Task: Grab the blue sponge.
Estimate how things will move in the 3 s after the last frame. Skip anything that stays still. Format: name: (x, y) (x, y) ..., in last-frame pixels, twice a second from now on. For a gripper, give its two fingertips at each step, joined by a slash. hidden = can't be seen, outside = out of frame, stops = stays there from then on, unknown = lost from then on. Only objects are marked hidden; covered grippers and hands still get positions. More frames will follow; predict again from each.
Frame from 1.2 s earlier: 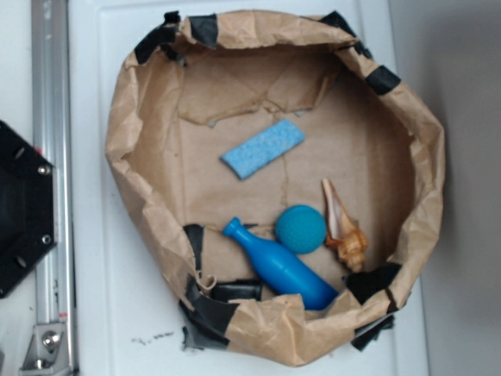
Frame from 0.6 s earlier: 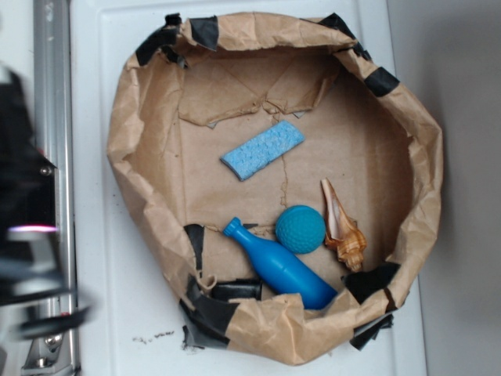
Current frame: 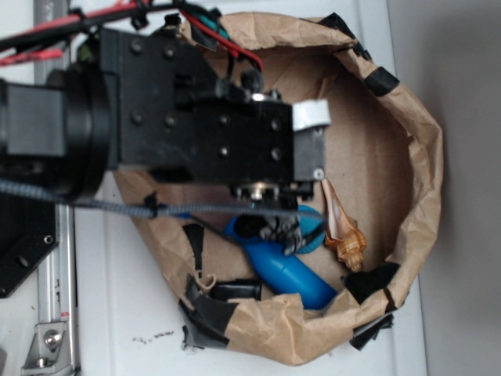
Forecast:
blue sponge: (262, 150) (263, 150) (266, 150) (269, 151) (270, 154) (261, 157) (233, 152)
teal dimpled ball: (301, 229) (301, 229) (299, 230) (295, 232) (293, 233) (285, 235) (293, 186)
blue plastic bottle: (284, 269) (284, 269) (283, 269) (280, 271) (278, 271) (276, 274) (283, 269)
black robot gripper: (241, 110)/(264, 207) (238, 101)/(266, 169) (253, 123)/(275, 163) (260, 137)/(275, 165) (261, 142)/(276, 168) (253, 144)/(268, 171) (225, 138)/(243, 172)

